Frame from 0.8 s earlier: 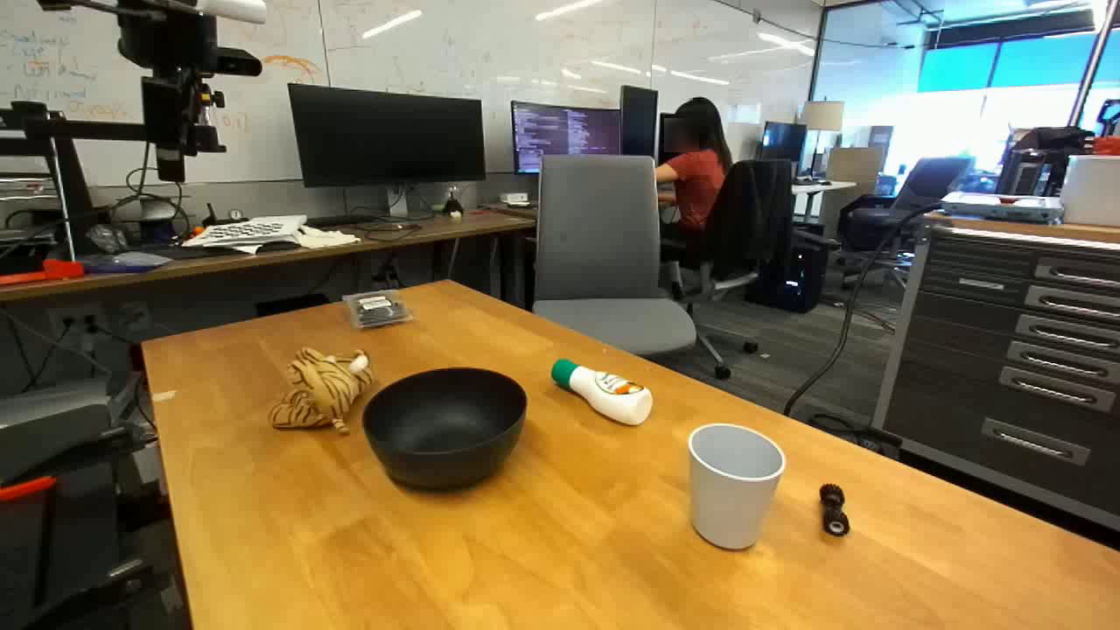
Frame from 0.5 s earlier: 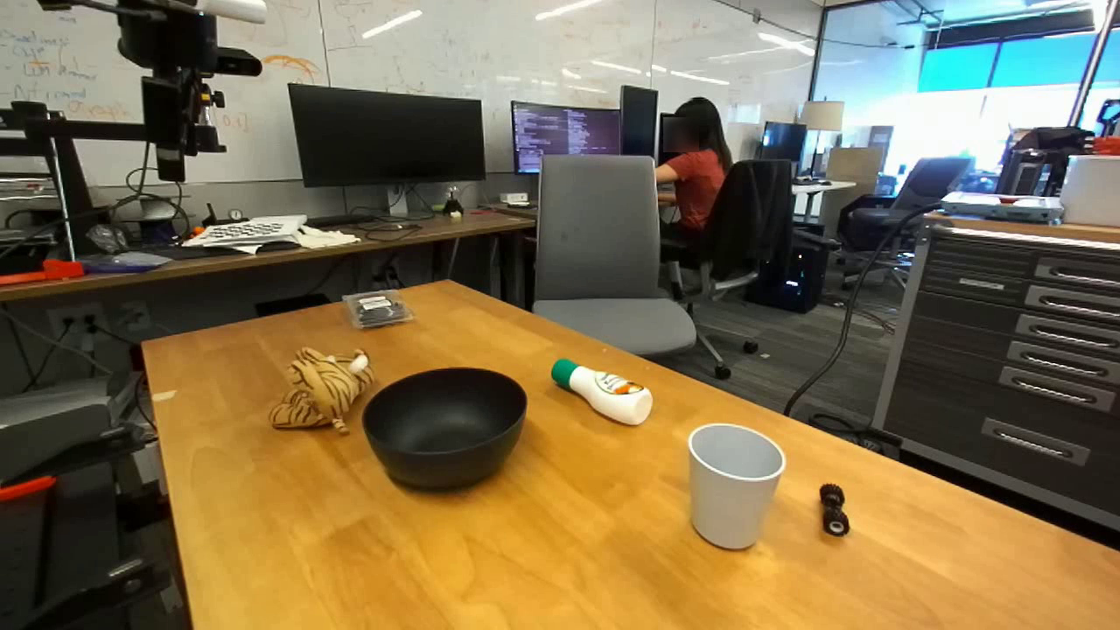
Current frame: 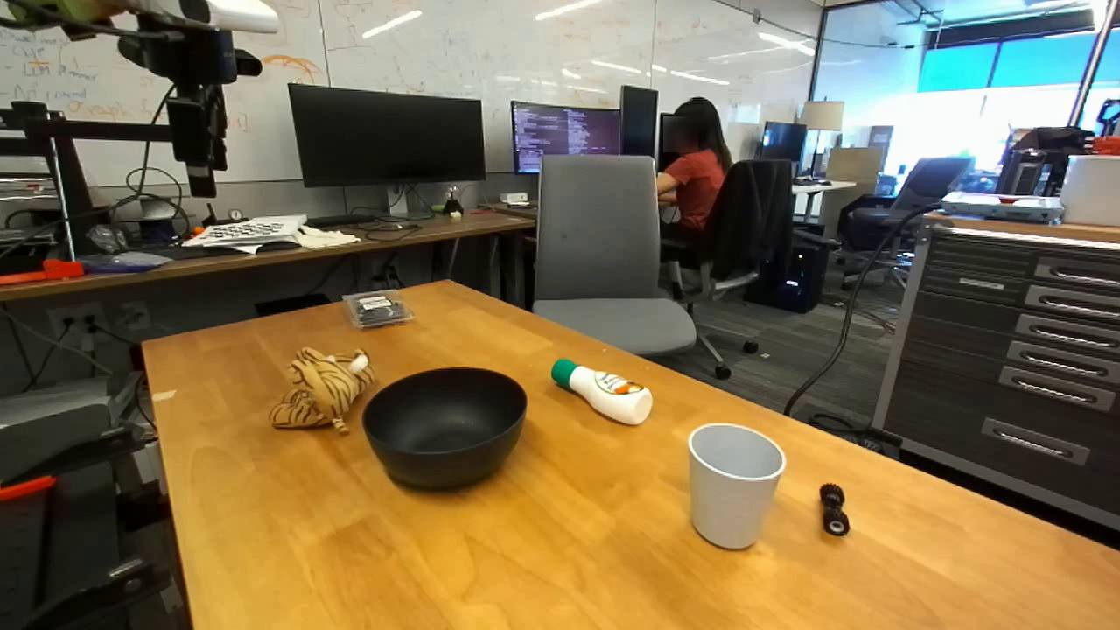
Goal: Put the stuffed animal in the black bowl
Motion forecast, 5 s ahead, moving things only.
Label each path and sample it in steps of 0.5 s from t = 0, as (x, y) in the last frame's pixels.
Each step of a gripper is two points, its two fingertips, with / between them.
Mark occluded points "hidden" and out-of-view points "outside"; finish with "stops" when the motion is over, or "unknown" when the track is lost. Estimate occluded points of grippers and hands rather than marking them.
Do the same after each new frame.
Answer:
striped stuffed tiger: (322, 389) (322, 389) (322, 389) (325, 386) (329, 382) (343, 373) (393, 340) (443, 308) (461, 344) (453, 393) (448, 416)
gripper: (207, 196)/(217, 171) (248, 256)/(264, 235) (277, 333)/(302, 311) (285, 380)/(313, 359) (303, 391)/(321, 377) (321, 365)/(326, 361) (354, 313)/(358, 310) (423, 291)/(427, 287) (442, 333)/(448, 330) (427, 386)/(445, 376) (413, 349)/(448, 329)

